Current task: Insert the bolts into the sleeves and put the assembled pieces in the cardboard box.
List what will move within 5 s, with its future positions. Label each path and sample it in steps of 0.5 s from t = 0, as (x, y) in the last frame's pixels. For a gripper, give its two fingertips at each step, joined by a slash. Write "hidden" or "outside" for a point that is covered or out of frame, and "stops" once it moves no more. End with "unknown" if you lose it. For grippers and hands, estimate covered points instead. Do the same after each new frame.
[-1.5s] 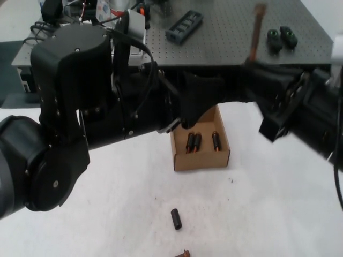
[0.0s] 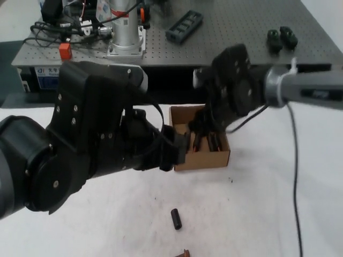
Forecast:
black sleeve: (176, 219) (176, 219) (176, 219) (176, 221) (202, 198) (262, 168) (295, 172) (294, 172) (294, 172) (284, 175) (258, 180)
left gripper: (185, 150)/(173, 137) (147, 185)/(134, 167) (134, 197)/(121, 179) (133, 201)/(121, 180) (157, 230)/(149, 208) (177, 249)/(177, 233) (183, 256)/(193, 250) (180, 256)/(189, 253) (179, 256)/(185, 256) (191, 238)/(193, 237) (208, 189)/(207, 188)
right gripper: (190, 128)/(199, 120) (170, 169)/(181, 149) (160, 224)/(169, 206) (159, 232)/(178, 221) (186, 209)/(201, 199) (249, 180)/(260, 170) (284, 184)/(296, 173) (285, 184)/(296, 173) (285, 184)/(296, 173) (275, 186)/(286, 176) (251, 192)/(259, 183)

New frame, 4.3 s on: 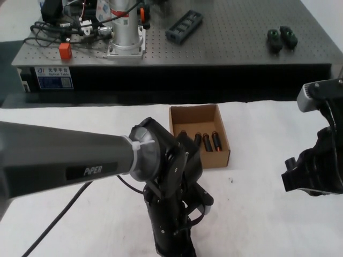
rusty bolt: hidden hidden hidden (224, 140) (226, 138) (227, 136) (229, 135) (218, 130) (199, 122) (196, 133) (191, 142)
black sleeve: (294, 172) (269, 178) (243, 184) (228, 187) (228, 182) (229, 170) (230, 158) (219, 143) (199, 126) (196, 132) (191, 140)
left gripper: (184, 256)/(188, 256) (201, 209)/(202, 208) (218, 160)/(215, 159) (230, 130)/(224, 128) (233, 129)/(227, 127) (234, 128)/(228, 126) (236, 127)/(230, 125) (207, 129)/(200, 126) (159, 133)/(148, 128) (125, 185)/(113, 173) (91, 245)/(85, 215)
right gripper: (285, 184)/(296, 173) (260, 190)/(270, 180) (236, 196)/(244, 187) (222, 199)/(228, 191) (222, 193)/(228, 186) (222, 182)/(228, 175) (223, 170)/(229, 163) (211, 154)/(218, 147) (192, 135)/(199, 129) (181, 125)/(197, 127) (182, 130)/(185, 123)

